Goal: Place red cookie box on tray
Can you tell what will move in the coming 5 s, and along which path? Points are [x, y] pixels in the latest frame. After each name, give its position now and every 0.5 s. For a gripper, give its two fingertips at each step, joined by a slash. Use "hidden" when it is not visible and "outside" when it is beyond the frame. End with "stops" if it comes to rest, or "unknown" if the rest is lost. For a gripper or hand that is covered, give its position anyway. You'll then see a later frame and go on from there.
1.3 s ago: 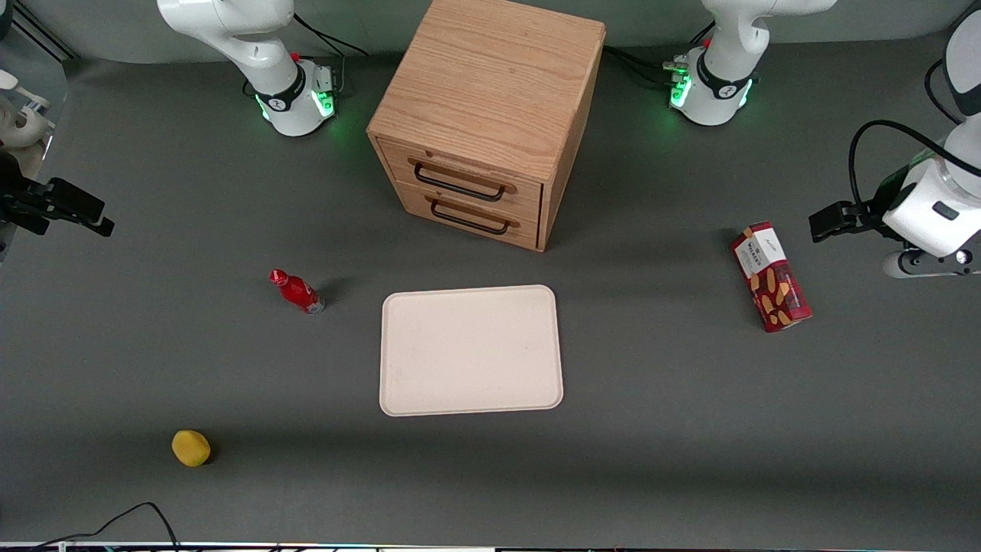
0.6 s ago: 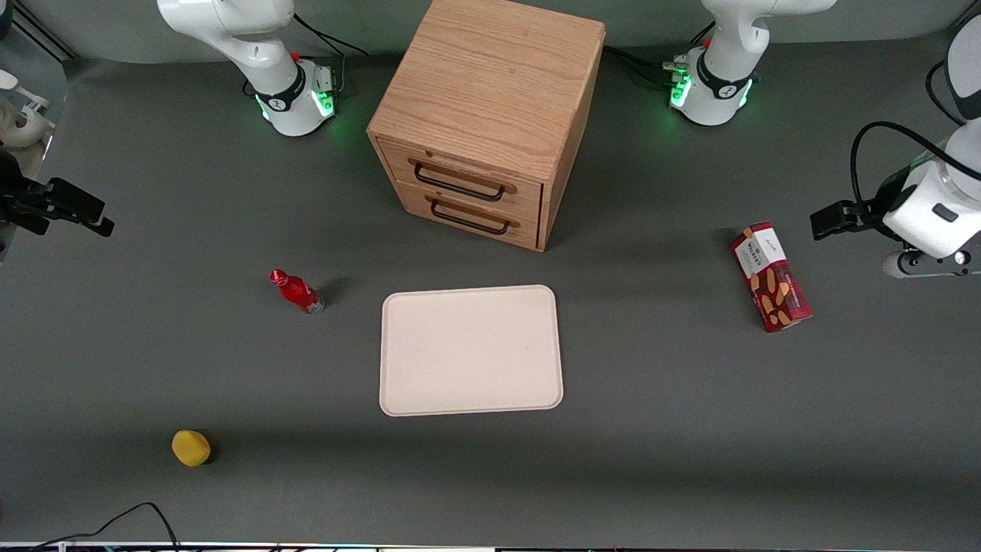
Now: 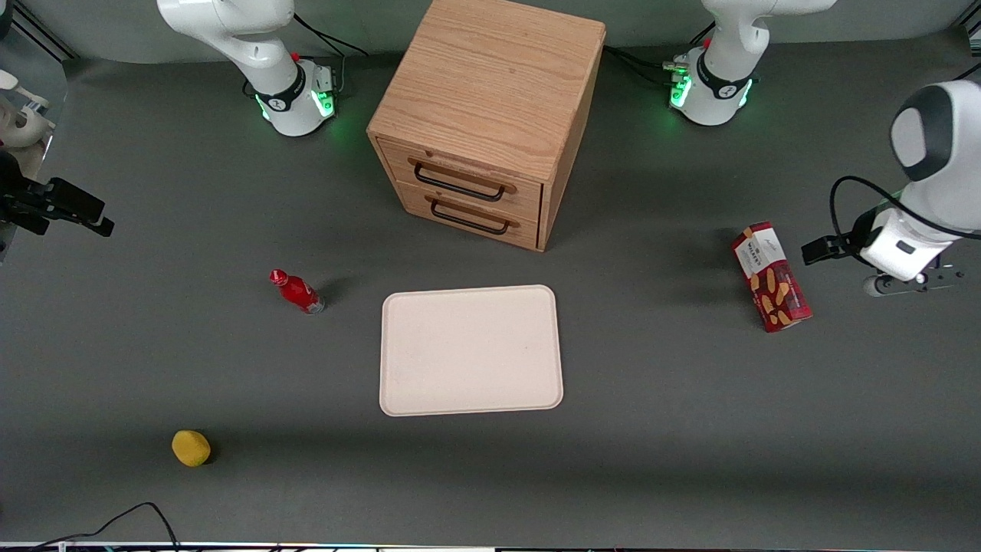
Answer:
red cookie box: [771, 278] [771, 278] [770, 276] [770, 275] [769, 264] [747, 239] [670, 254] [587, 302] [537, 329] [528, 330] [520, 331]
gripper: [809, 259]/[859, 251] [774, 268]/[817, 260] [766, 281]/[807, 273] [769, 284]/[791, 280] [766, 275]/[777, 273] [759, 245]/[772, 242] [660, 268]/[674, 262] [576, 323]/[588, 316] [520, 336]/[532, 331] [512, 336]/[525, 332] [505, 340]/[528, 332]

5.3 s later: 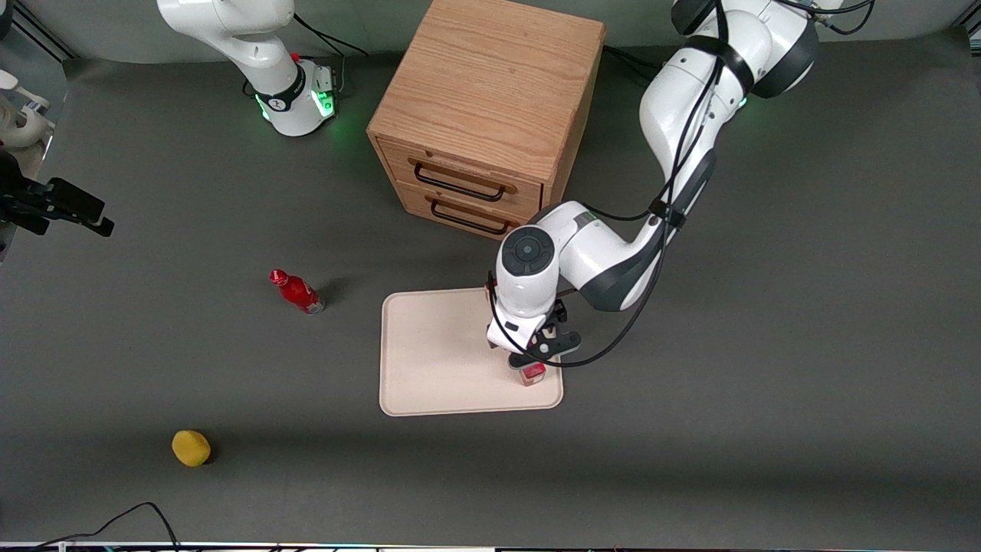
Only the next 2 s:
gripper: [507, 345]/[545, 331] [548, 328]/[596, 314] [654, 282]/[711, 275] [770, 252]/[829, 251] [819, 226]/[881, 227]

